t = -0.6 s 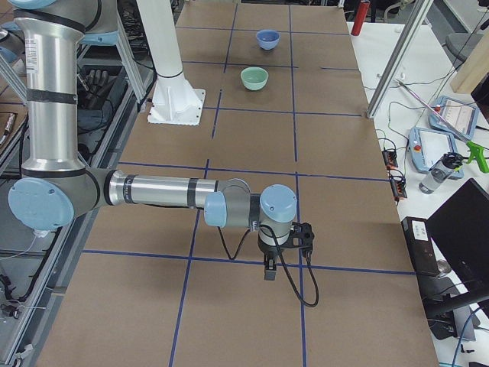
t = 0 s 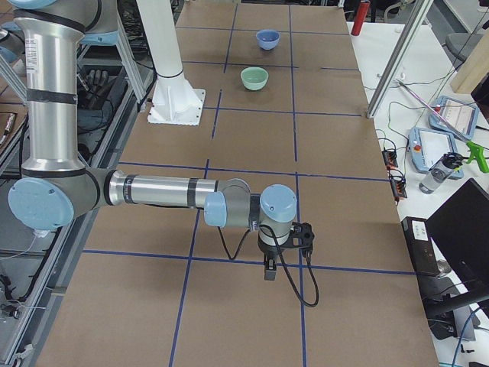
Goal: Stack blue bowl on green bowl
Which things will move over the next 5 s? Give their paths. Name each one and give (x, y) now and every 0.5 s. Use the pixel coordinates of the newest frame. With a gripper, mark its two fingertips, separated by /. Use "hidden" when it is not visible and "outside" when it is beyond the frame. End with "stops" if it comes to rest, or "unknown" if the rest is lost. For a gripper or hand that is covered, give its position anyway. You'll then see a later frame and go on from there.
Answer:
blue bowl: (267, 39) (267, 39) (267, 39) (267, 39) (267, 38) (267, 38) (263, 44) (259, 51) (258, 59) (258, 69) (256, 73)
left gripper: outside outside (271, 18)/(271, 15) (270, 22)/(270, 20) (269, 27)/(269, 25) (268, 31)/(268, 29) (263, 37)/(263, 35) (258, 44)/(258, 42) (255, 52)/(255, 50) (254, 61)/(254, 59) (252, 65)/(252, 63)

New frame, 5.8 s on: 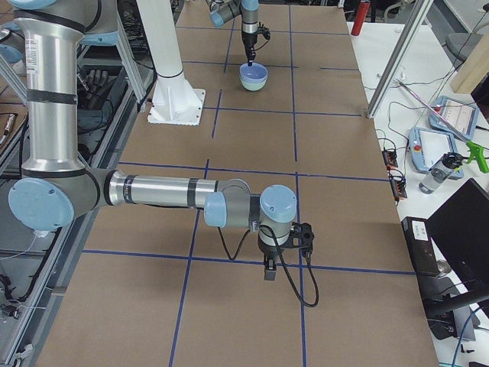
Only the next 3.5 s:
left gripper: (250, 66)/(250, 64) (251, 68)/(251, 64) (256, 60)/(256, 56) outside outside outside outside outside

